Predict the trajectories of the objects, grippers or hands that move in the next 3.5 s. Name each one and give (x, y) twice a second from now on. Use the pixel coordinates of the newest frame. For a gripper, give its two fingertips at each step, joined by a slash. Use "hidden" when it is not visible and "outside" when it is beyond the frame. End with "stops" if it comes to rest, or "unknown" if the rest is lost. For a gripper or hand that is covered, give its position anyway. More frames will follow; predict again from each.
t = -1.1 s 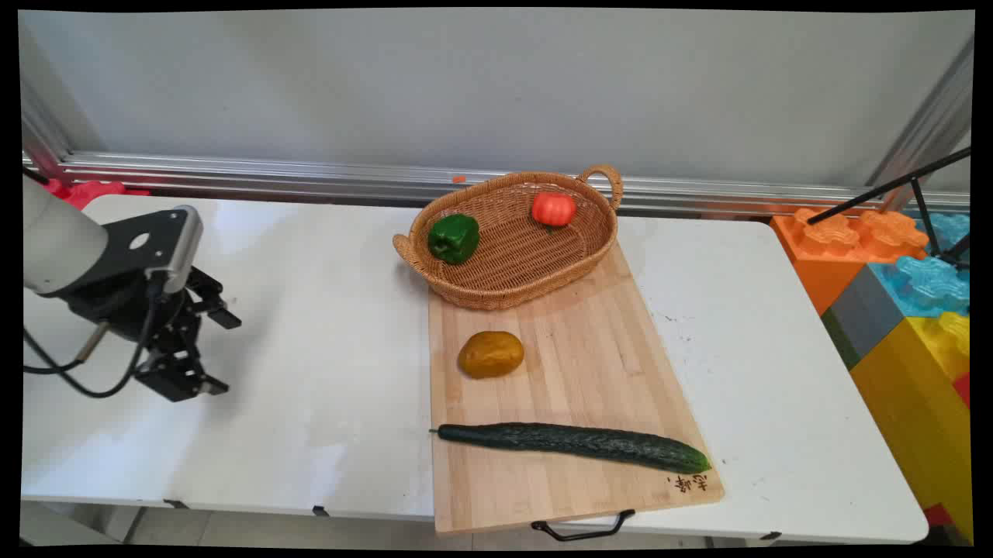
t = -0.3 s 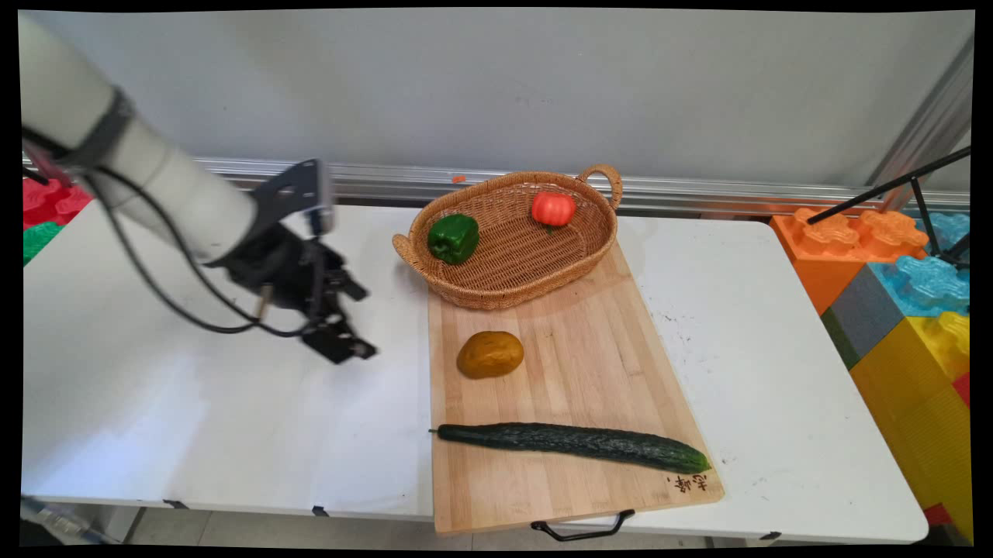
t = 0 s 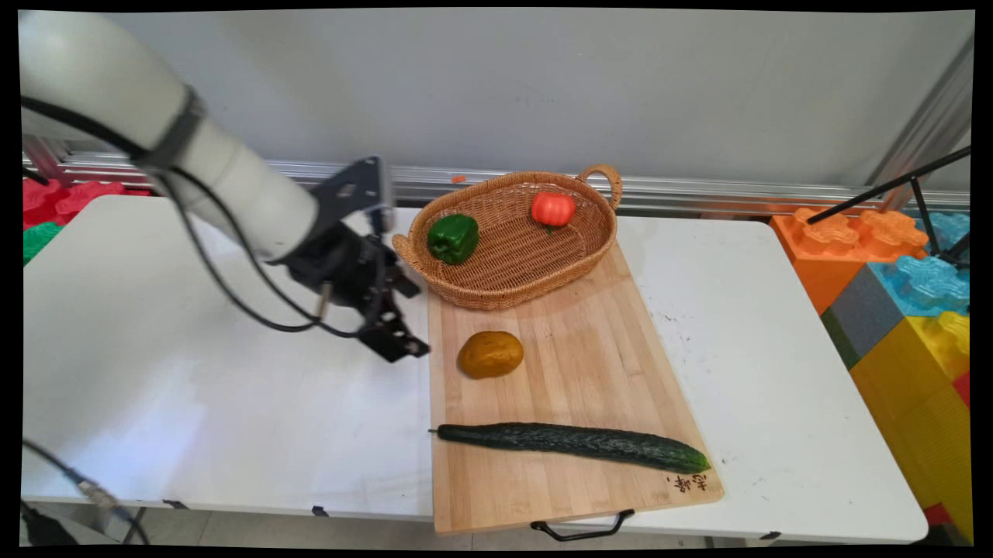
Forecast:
yellow-brown potato: (490, 355) (490, 355) (490, 355) (495, 353) (504, 348) (530, 277) (530, 178) (515, 129)
black robot gripper: (427, 350)/(417, 291) (475, 362)/(467, 305) (496, 372)/(490, 316) (505, 371)/(498, 331) (516, 367)/(508, 328) (541, 298)/(531, 261) (545, 194)/(534, 161) (535, 139)/(523, 110)

